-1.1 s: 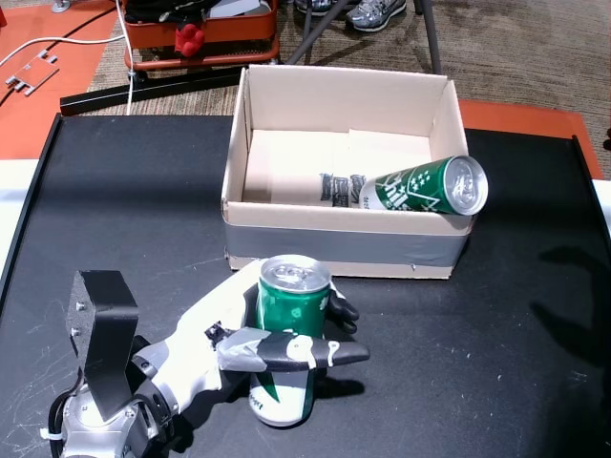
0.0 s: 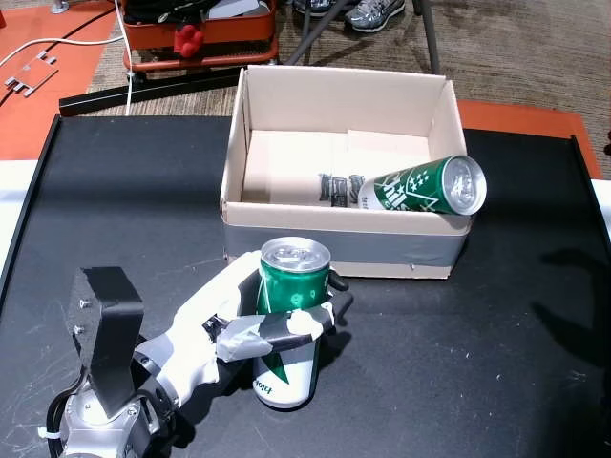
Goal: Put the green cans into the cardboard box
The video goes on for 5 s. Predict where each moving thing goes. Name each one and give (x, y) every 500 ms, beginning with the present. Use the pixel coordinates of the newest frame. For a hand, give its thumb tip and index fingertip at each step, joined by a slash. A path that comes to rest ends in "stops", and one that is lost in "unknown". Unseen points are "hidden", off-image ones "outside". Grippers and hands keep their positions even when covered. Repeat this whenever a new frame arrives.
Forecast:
green soda can: (289, 323) (285, 320) (278, 229) hidden hidden (282, 5) (299, 19) (313, 51) (315, 74) (314, 92) (304, 139)
left robot hand: (350, 297)/(347, 285) (347, 291)/(343, 281) (339, 204)/(336, 189) outside outside (363, 3)/(348, 0) (365, 27)/(350, 6) (364, 67)/(350, 31) (361, 91)/(349, 50) (358, 113)/(354, 57) (359, 156)/(365, 56)
right robot hand: outside outside (609, 157)/(599, 136) (609, 149)/(593, 133) (605, 134)/(583, 127) (602, 128)/(576, 124) (601, 129)/(574, 123) (600, 129)/(572, 123) stops

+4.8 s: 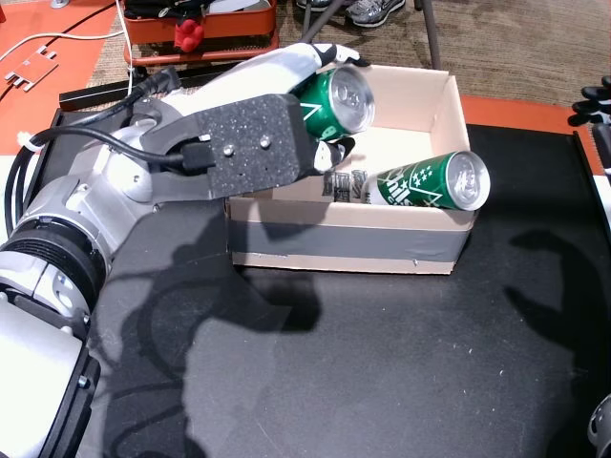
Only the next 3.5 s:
green soda can: (313, 114) (291, 177) (287, 177) stops
left robot hand: (353, 142)/(368, 64) (367, 177)/(361, 44) (363, 177)/(357, 45) (341, 133)/(300, 22) (320, 89)/(243, 0) (248, 129)/(210, 6) (176, 169)/(176, 12) (118, 201)/(149, 17)
right robot hand: (597, 128)/(568, 121) (596, 127)/(567, 120) (594, 127)/(566, 121) (591, 128)/(564, 125) (588, 129)/(562, 130) (586, 131)/(561, 131) (585, 134)/(560, 133) (583, 135)/(559, 135)

